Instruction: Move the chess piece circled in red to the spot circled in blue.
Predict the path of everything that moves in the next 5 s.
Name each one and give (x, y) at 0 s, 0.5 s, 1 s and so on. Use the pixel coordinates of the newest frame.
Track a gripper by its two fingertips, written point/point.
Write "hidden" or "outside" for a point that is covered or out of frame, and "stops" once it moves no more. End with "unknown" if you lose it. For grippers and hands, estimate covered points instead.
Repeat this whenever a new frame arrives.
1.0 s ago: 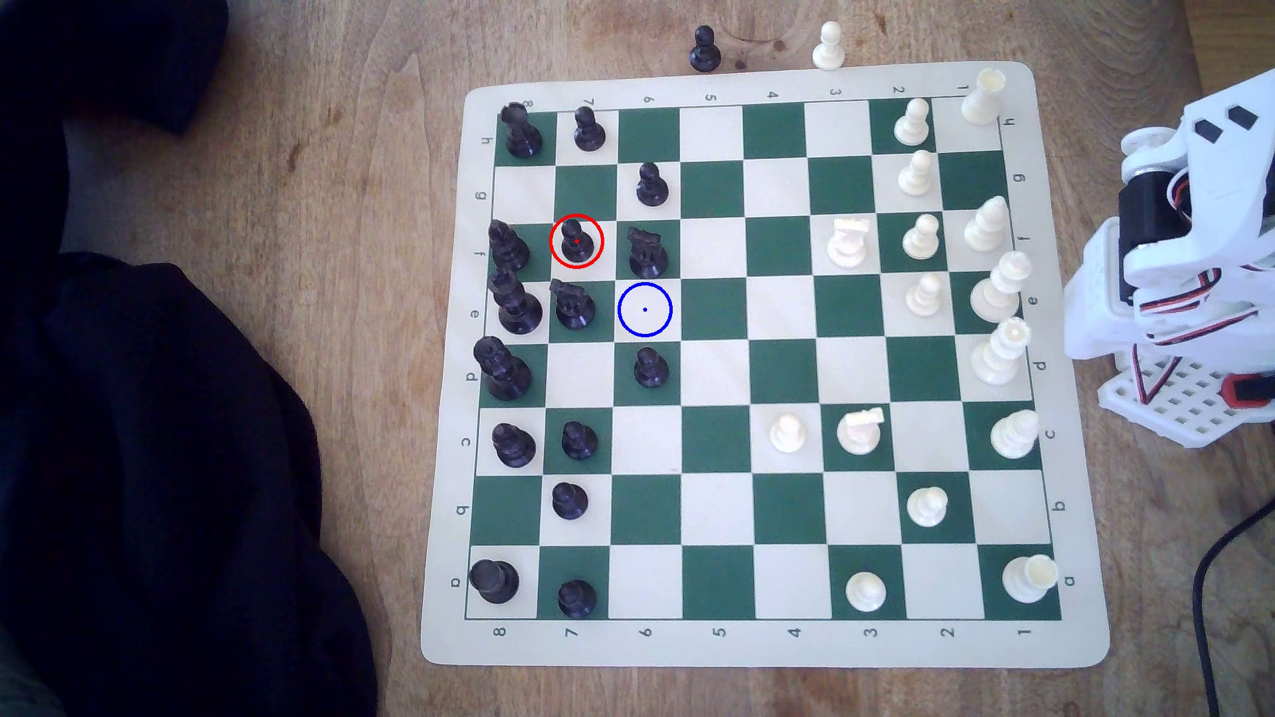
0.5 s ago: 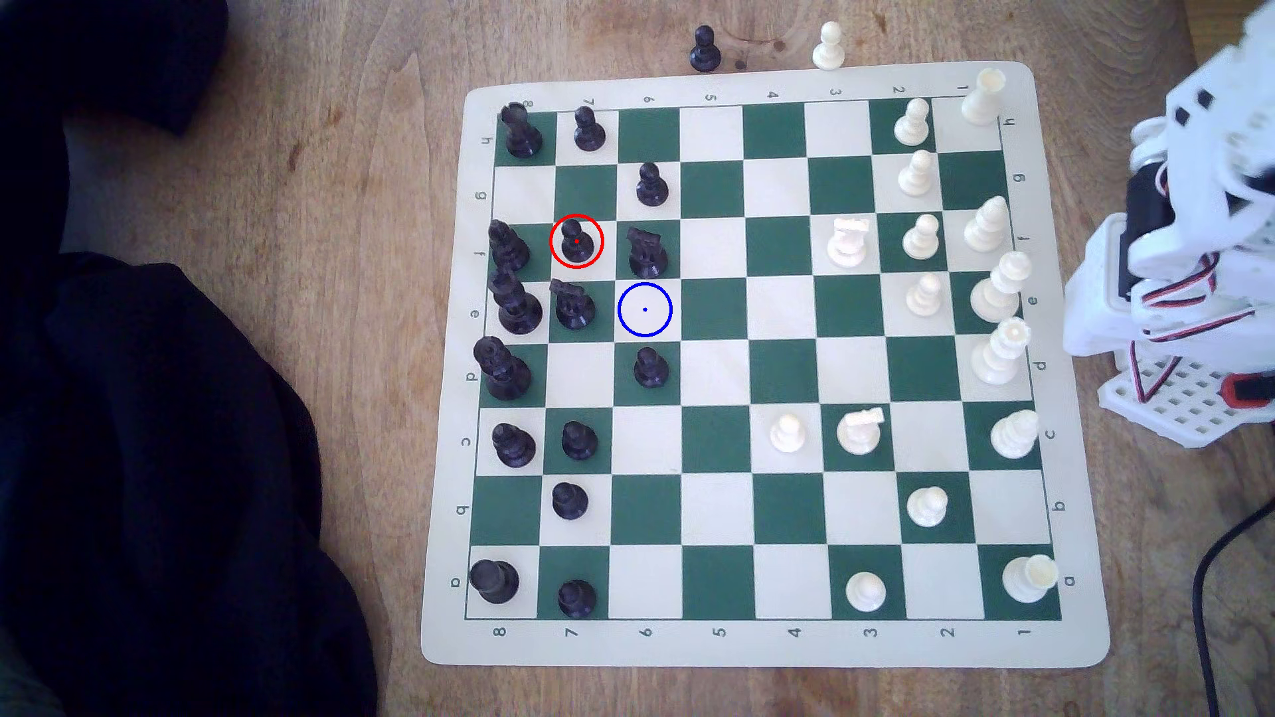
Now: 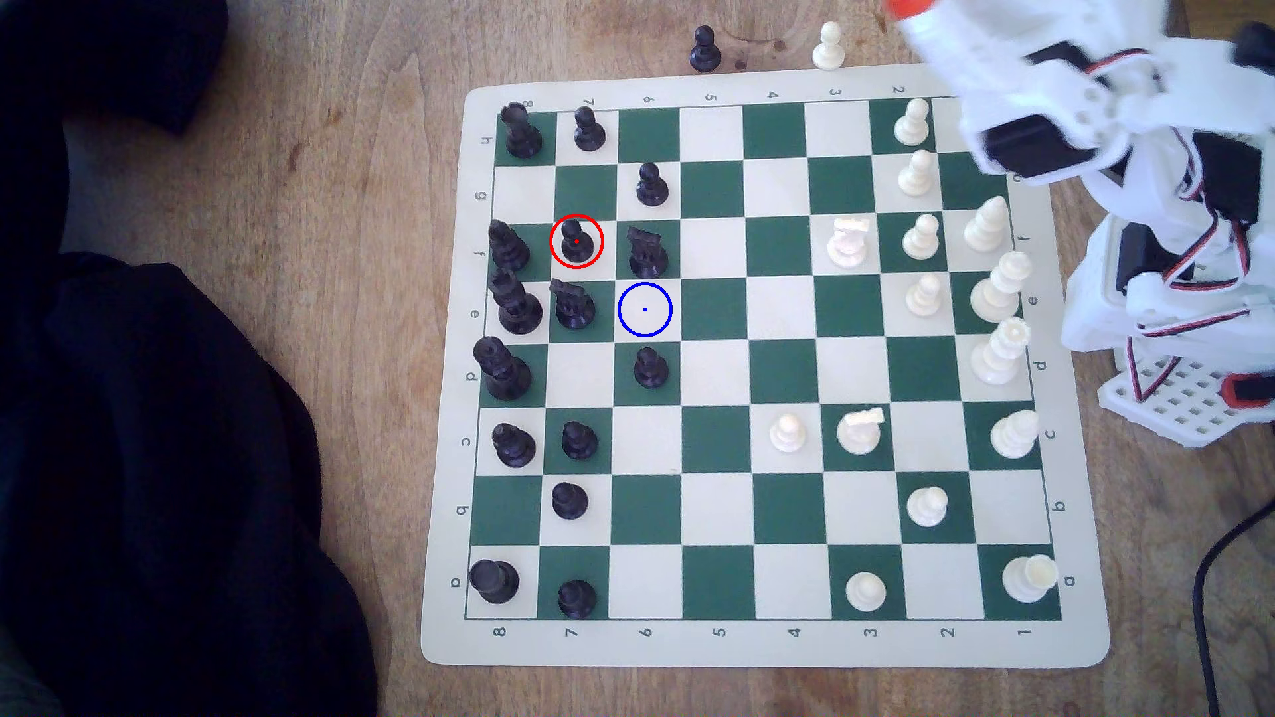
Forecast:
gripper: (842, 3)/(843, 2) (673, 130)/(673, 130) (605, 152)/(606, 150) (564, 201)/(570, 190) (551, 229)/(559, 214) (543, 241)/(554, 220) (548, 235)/(559, 211) (556, 248)/(569, 223) (557, 260)/(567, 239) (557, 260)/(562, 250) (543, 224)/(547, 213)

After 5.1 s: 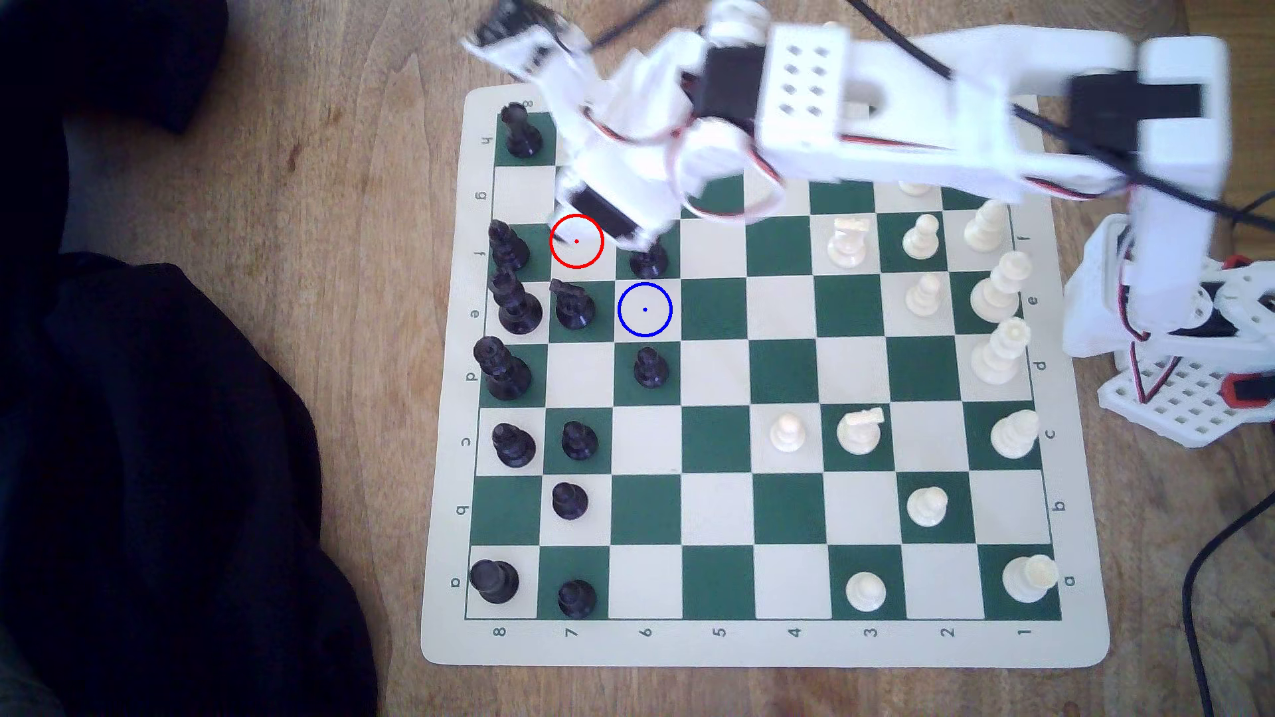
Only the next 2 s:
black pawn: (572, 223) (649, 291) stops
gripper: (554, 239)/(558, 229) (637, 315)/(639, 304) (648, 324)/(650, 314) (629, 321)/(631, 311) (634, 325)/(637, 301)

